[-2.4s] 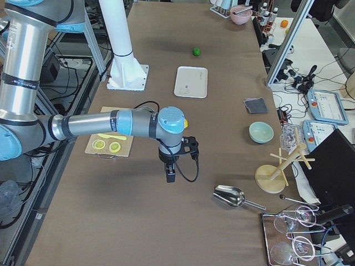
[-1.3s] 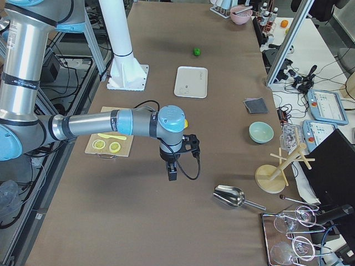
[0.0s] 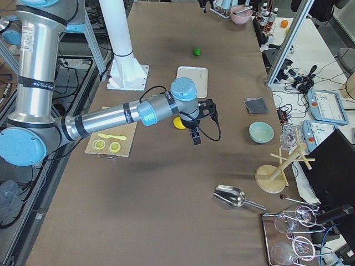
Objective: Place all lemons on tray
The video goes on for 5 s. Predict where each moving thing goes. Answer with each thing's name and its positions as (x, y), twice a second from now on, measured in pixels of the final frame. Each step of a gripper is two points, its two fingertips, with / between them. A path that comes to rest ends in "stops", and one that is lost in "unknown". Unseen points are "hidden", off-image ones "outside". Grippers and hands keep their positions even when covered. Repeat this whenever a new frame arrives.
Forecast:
green lime: (196, 52) (196, 52) (196, 52) (196, 52) (196, 53) (195, 57) (194, 62) (191, 68) (188, 76) (184, 84) (182, 87)
robot's left gripper: (210, 10)/(203, 14) (205, 26)/(197, 29) (199, 42)/(190, 45) (198, 49)/(190, 51) (198, 52)/(191, 54) (197, 53)/(193, 54) (194, 62)/(190, 63) (195, 65)/(191, 67) (202, 54)/(197, 56) (206, 47)/(200, 49) (206, 46)/(200, 49)
robot's right gripper: (191, 126)/(197, 142) (191, 117)/(194, 132) (189, 116)/(193, 130) (189, 116)/(192, 130) (189, 116)/(192, 130) (189, 116)/(193, 130) (189, 116)/(193, 130) (189, 116)/(193, 130) (187, 118)/(192, 130) (182, 115)/(180, 127) (179, 112)/(175, 123)

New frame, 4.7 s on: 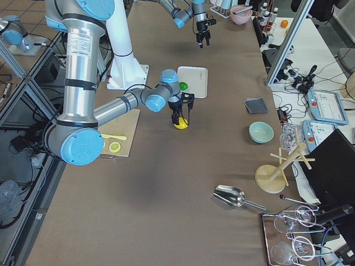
yellow lemon: (180, 123) (181, 123) (181, 123) (183, 119) (186, 112) (192, 97) (195, 89) (196, 89) hidden hidden (197, 89)
robot's left gripper: (206, 47)/(200, 49) (206, 46)/(200, 49) (206, 46)/(200, 49) (206, 47)/(200, 49) (206, 47)/(200, 49) (206, 47)/(200, 49) (206, 47)/(200, 49) (206, 47)/(200, 50) (206, 47)/(200, 50) (211, 37)/(204, 40) (213, 14)/(207, 17)
robot's right gripper: (180, 113)/(178, 125) (178, 113)/(175, 124) (179, 117)/(175, 128) (181, 119)/(179, 128) (185, 113)/(183, 120) (191, 94)/(189, 101) (198, 83)/(196, 90) (201, 75)/(199, 85) (203, 87)/(205, 98) (200, 120)/(207, 134) (180, 160)/(186, 178)

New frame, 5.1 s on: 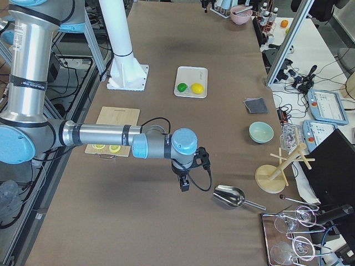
robot's left gripper: (212, 11)/(205, 14) (204, 2)/(199, 6) outside/(198, 0) outside outside stops
robot's right gripper: (178, 167)/(183, 185) (176, 184)/(182, 203) (175, 193)/(181, 212) (178, 184)/(183, 204) (175, 171)/(177, 192) (168, 171)/(167, 192) (165, 172)/(163, 194) stops

